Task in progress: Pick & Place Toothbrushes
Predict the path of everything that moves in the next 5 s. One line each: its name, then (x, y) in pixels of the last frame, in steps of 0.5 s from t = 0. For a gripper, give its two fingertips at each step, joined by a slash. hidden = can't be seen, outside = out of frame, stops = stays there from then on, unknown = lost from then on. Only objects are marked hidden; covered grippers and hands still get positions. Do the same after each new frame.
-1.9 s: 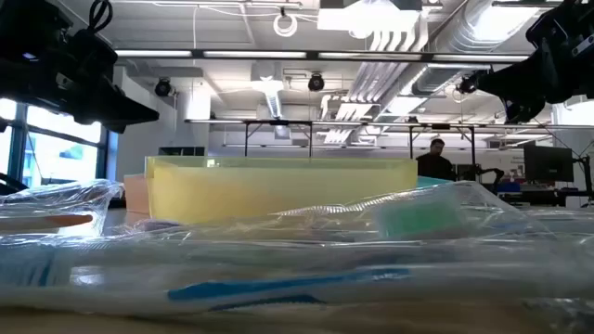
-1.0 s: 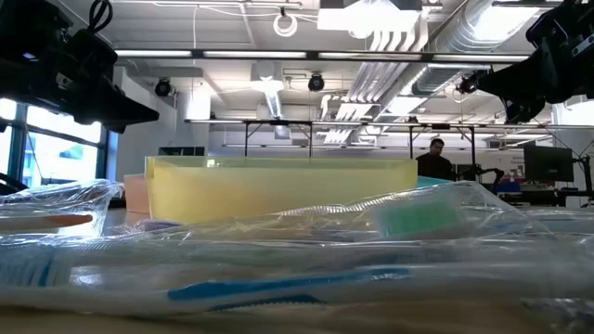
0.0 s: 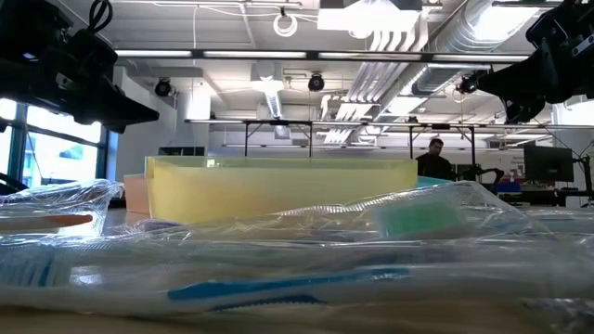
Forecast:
robot's right gripper: (480, 86)/(480, 86) (480, 86)/(480, 86) (480, 86)/(480, 86) (480, 86)/(480, 86) (480, 86)/(480, 86) (480, 83)/(480, 83) (480, 82)/(480, 82) (480, 82)/(480, 82) (480, 81)/(480, 81) (478, 47)/(478, 47) (477, 22)/(476, 22)

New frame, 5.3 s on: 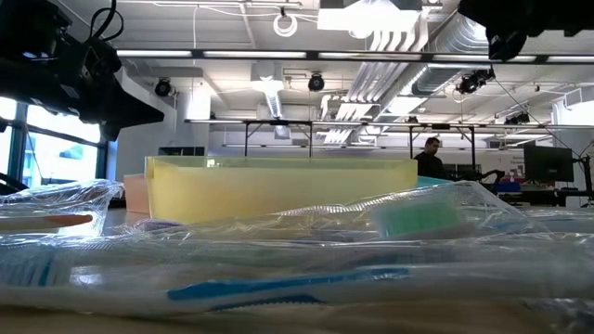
robot's right gripper: (458, 5)/(458, 6) (426, 35)/(426, 36) (485, 102)/(485, 102) (488, 122)/(489, 122) (482, 143)/(486, 145) (525, 157)/(536, 159) (570, 190)/(580, 190) (592, 215)/outside outside (588, 228)/outside (592, 228)/outside

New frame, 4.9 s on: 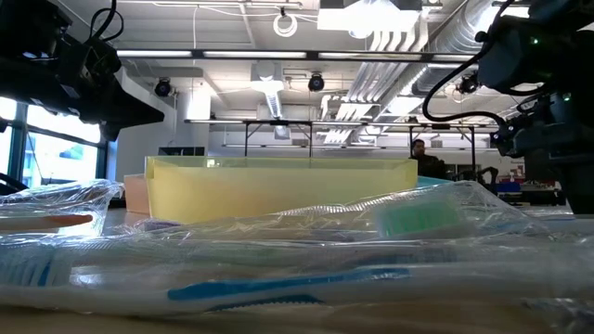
wrapped green and white toothbrush: (574, 217) (574, 217) (571, 217) (564, 212) (529, 179) (466, 123) (406, 105) (380, 111) hidden hidden hidden
robot's right gripper: (592, 228)/outside outside (569, 226)/(570, 226) (564, 224)/(564, 224) (518, 178)/(518, 178) (439, 105)/(440, 105) (401, 100)/(401, 100) (374, 129)/(374, 129) (377, 167)/(376, 167) (383, 174)/(383, 174) (386, 185)/(386, 185)

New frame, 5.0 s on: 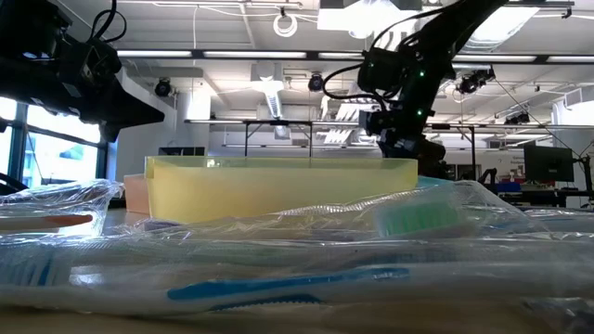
robot's right gripper: (386, 185)/(386, 185) (383, 185)/(383, 185) (384, 185)/(381, 182) (376, 154)/(375, 154) (391, 102)/(391, 102) (420, 81)/(420, 82) (403, 78)/(403, 78) (501, 122)/(501, 122) (506, 125)/(507, 125) (520, 153)/(521, 153) (550, 180)/(550, 180)

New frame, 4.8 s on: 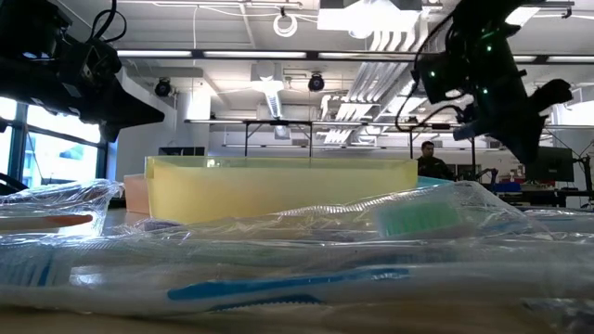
wrapped red and white toothbrush: (551, 212) (551, 212) (551, 212) (551, 212) (551, 212) (551, 212) (551, 212) (551, 212) (551, 212) (531, 202) (467, 156)
robot's right gripper: (540, 165)/(540, 165) (554, 192)/(554, 192) (555, 189)/(555, 189) (556, 191)/(557, 191) (551, 192)/(561, 188) (540, 192)/(559, 187) (560, 220)/(581, 215) (558, 221)/(565, 220) (556, 222)/(558, 222) (511, 203)/(513, 203) (444, 148)/(445, 149)

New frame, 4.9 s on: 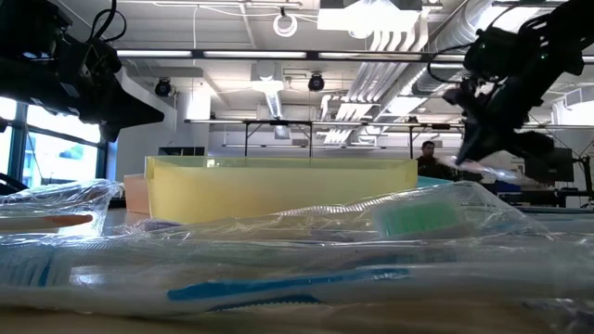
wrapped red and white toothbrush: (479, 168) (421, 109) (405, 98) (387, 96) (381, 110) (383, 134) (385, 160) hidden (370, 169) (333, 112) (296, 55)
robot's right gripper: (457, 163)/(458, 164) (409, 98)/(410, 99) (400, 78)/(400, 79) (382, 83)/(383, 83) (366, 94)/(367, 94) (362, 141)/(362, 141) (372, 157)/(371, 156) (372, 187)/(372, 186) (353, 158)/(353, 158) (299, 68)/(299, 69) (282, 43)/(282, 43)

